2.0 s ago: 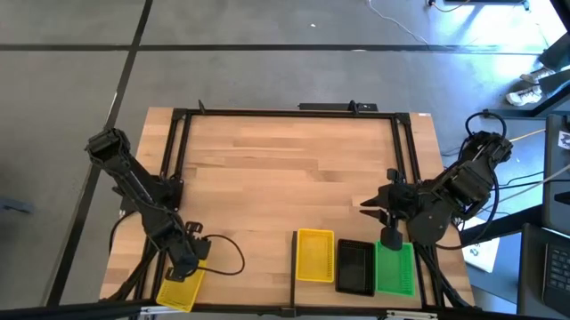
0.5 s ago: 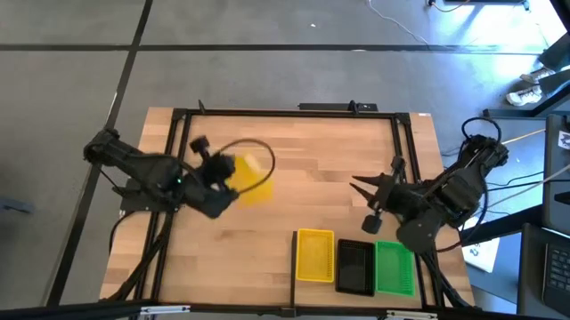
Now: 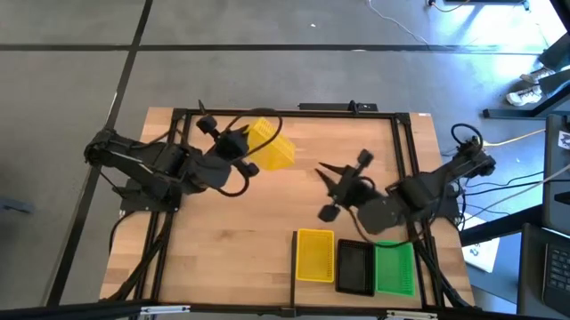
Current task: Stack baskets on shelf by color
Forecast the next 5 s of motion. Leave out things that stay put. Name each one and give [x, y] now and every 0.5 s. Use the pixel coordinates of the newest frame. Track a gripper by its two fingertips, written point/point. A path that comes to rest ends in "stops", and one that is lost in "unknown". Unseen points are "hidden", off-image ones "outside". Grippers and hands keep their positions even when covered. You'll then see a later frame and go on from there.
yellow plastic basket: [269, 144] [270, 143] [271, 145] [271, 149] [271, 152] [271, 155] [271, 157] [274, 159] [285, 159] [315, 163] [345, 180]
robot's left gripper: [250, 124]/[250, 124] [252, 123]/[252, 123] [252, 125]/[252, 125] [253, 130]/[253, 130] [258, 137]/[258, 137] [258, 137]/[258, 137] [257, 136]/[260, 141] [257, 140]/[261, 145] [253, 142]/[257, 147] [246, 144]/[250, 149] [241, 147]/[243, 153]
robot's right gripper: [318, 169]/[322, 164] [284, 165]/[287, 160] [281, 152]/[284, 147] [280, 145]/[283, 140] [278, 141]/[281, 136] [280, 138]/[280, 138] [279, 139]/[279, 139] [282, 141]/[282, 141] [291, 141]/[291, 141] [322, 143]/[322, 143] [356, 167]/[356, 167]

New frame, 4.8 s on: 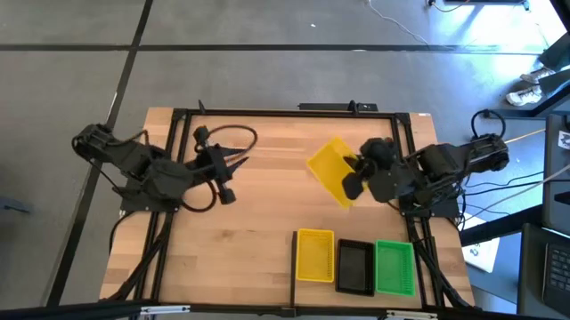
yellow plastic basket: [338, 172] [356, 193] [344, 215] [332, 234] [323, 242] [319, 245] [316, 248] [315, 252] stops
robot's left gripper: [247, 150]/[249, 156] [238, 143]/[241, 148] [236, 170]/[235, 176] [230, 168]/[228, 174] stops
robot's right gripper: [342, 157]/[342, 157] [363, 186]/[363, 186] [352, 209]/[352, 209] [346, 235]/[346, 235] [338, 242]/[338, 242] [334, 244]/[335, 244] [327, 246]/[331, 247] [331, 249]/[335, 250] [316, 233]/[320, 233] [300, 226]/[303, 225] [299, 223]/[302, 222]

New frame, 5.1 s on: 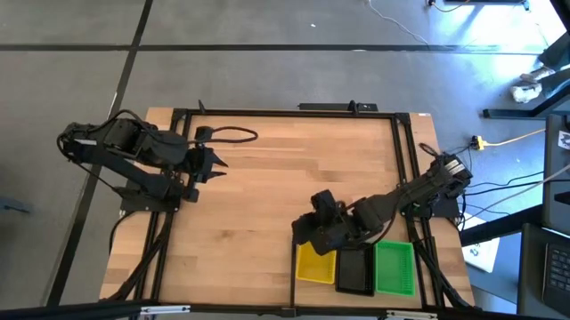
robot's left gripper: [229, 167]/[227, 173] [218, 161]/[218, 161] [193, 146]/[193, 146] [189, 146]/[189, 146] [188, 149]/[188, 149] [188, 151]/[188, 151] [196, 154]/[196, 154] [214, 166]/[214, 166] [224, 175]/[224, 175] stops
robot's right gripper: [300, 218]/[303, 217] [321, 177]/[321, 177] [367, 149]/[367, 149] [379, 163]/[379, 163] [387, 168]/[387, 168] [405, 164]/[405, 164] [414, 162]/[414, 162] [388, 182]/[388, 182] [370, 195]/[370, 195] [366, 199]/[366, 199] [365, 196]/[365, 196]

